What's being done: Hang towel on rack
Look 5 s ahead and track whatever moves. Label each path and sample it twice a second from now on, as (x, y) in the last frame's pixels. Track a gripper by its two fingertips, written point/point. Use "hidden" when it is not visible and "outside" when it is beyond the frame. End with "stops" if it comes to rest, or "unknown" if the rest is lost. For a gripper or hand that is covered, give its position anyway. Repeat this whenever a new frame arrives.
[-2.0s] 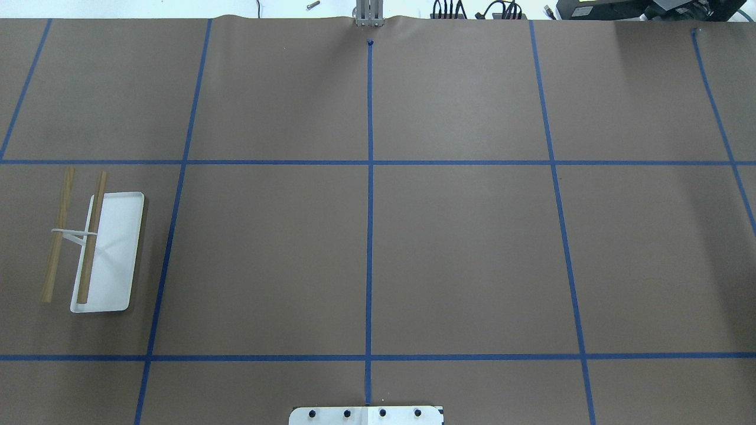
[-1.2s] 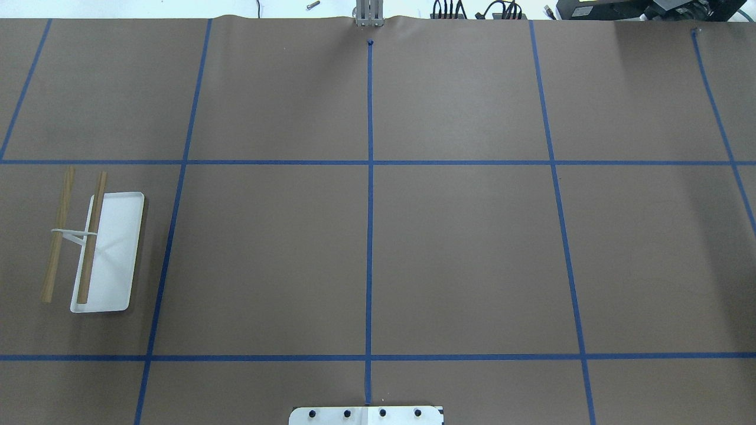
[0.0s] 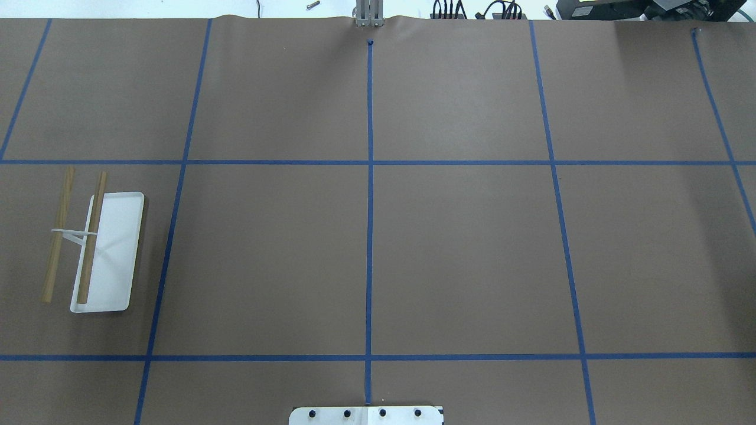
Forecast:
blue and gray towel: hidden hidden hidden hidden hidden hidden hidden (754, 256) (727, 187) (657, 127) (538, 109)
robot's left gripper: outside outside outside outside outside outside outside outside outside (52, 70)/(100, 54) (184, 94)/(228, 70)
robot's right gripper: outside outside outside outside outside outside outside outside outside (689, 115)/(691, 114) (550, 104)/(553, 103)

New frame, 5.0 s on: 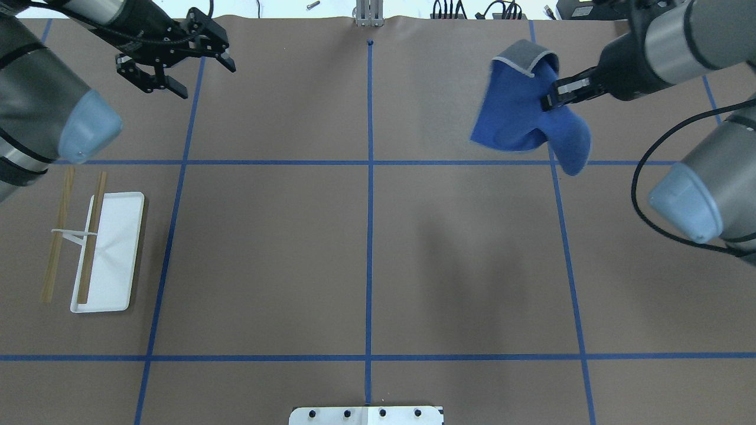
blue and gray towel: (527, 107) (456, 141) (426, 161) (414, 171) (408, 177) (407, 181) (385, 176) (302, 143) (216, 160) (112, 186) (87, 220)
robot's left gripper: (192, 96)/(236, 72) (268, 114)/(308, 83) (333, 136)/(371, 102) (363, 141)/(400, 103) (374, 134)/(394, 112) (385, 123)/(385, 123) (372, 112)/(372, 111) (302, 105)/(303, 105) (188, 100)/(188, 100) (82, 158)/(82, 158) (24, 181)/(25, 181)
robot's right gripper: (540, 107)/(543, 106) (468, 143)/(471, 142) (427, 170)/(430, 169) (420, 177)/(424, 176) (420, 182)/(423, 180) (417, 182)/(420, 181) (415, 188)/(436, 183) (456, 169)/(506, 163) (517, 142)/(567, 140) (541, 142)/(592, 140) (543, 142)/(594, 140)

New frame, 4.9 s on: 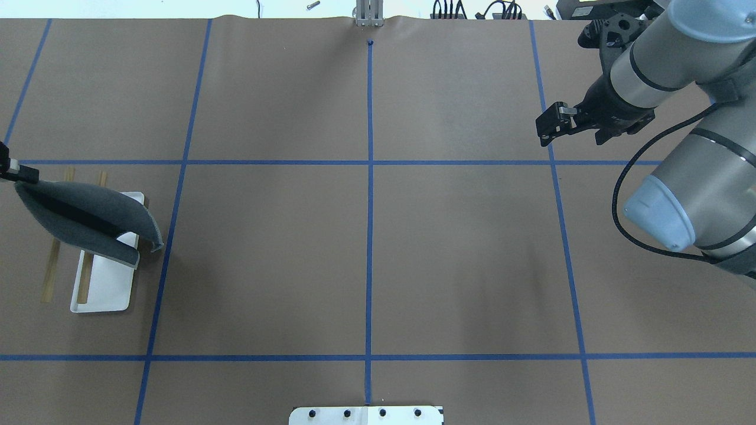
blue and gray towel: (91, 217) (74, 229) (69, 233) (70, 236) (77, 237) (83, 237) stops
robot's left gripper: (37, 179)/(37, 179) outside outside outside outside outside outside outside outside outside outside
robot's right gripper: (543, 142)/(594, 140) (543, 140)/(593, 138) (542, 139)/(592, 138) (542, 139)/(592, 138) (544, 142)/(594, 141) (591, 135)/(643, 136) (693, 117)/(743, 114) outside outside outside outside

